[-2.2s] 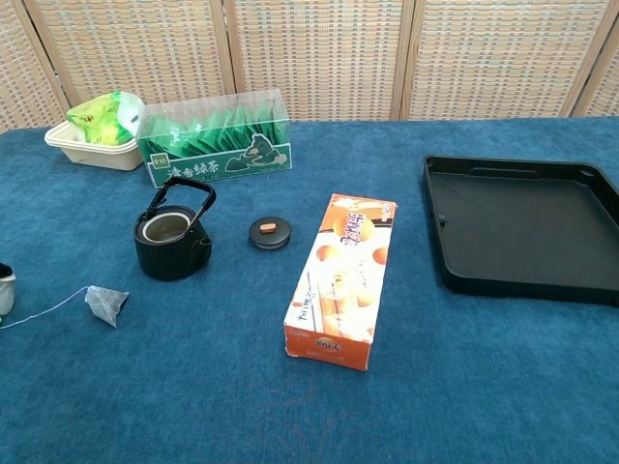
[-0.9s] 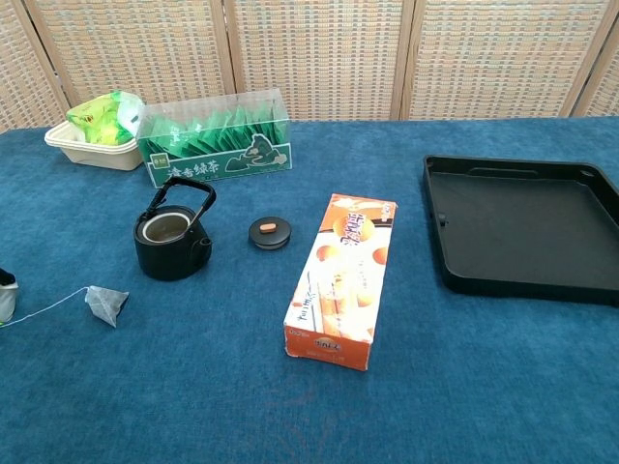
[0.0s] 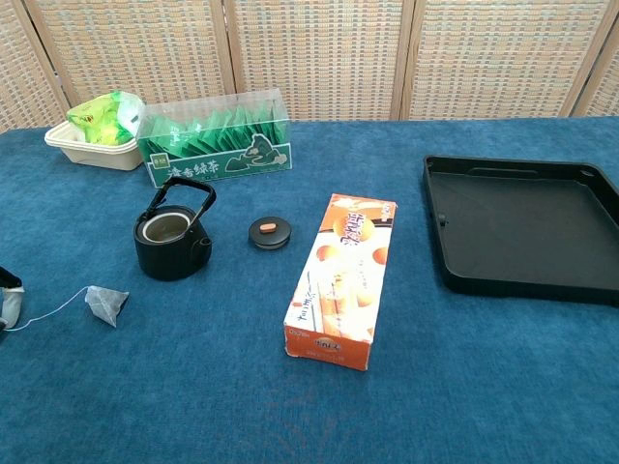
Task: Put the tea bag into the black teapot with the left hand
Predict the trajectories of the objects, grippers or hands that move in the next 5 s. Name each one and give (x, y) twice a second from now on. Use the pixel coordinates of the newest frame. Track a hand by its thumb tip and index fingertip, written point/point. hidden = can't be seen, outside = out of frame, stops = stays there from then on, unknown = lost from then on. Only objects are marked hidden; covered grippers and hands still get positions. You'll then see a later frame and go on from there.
white pyramid tea bag: (106, 304) (106, 304) (106, 304) (118, 246) (153, 224) (173, 213) (167, 226) stops
left robot hand: (3, 324)/(8, 325) (5, 286)/(10, 289) (25, 193)/(33, 193) (70, 130)/(77, 131) (107, 87)/(115, 89) (122, 116)/(129, 117) (91, 189)/(97, 191) (55, 252)/(62, 254) (50, 276)/(101, 247) (80, 252)/(135, 213) (107, 262)/(158, 231)

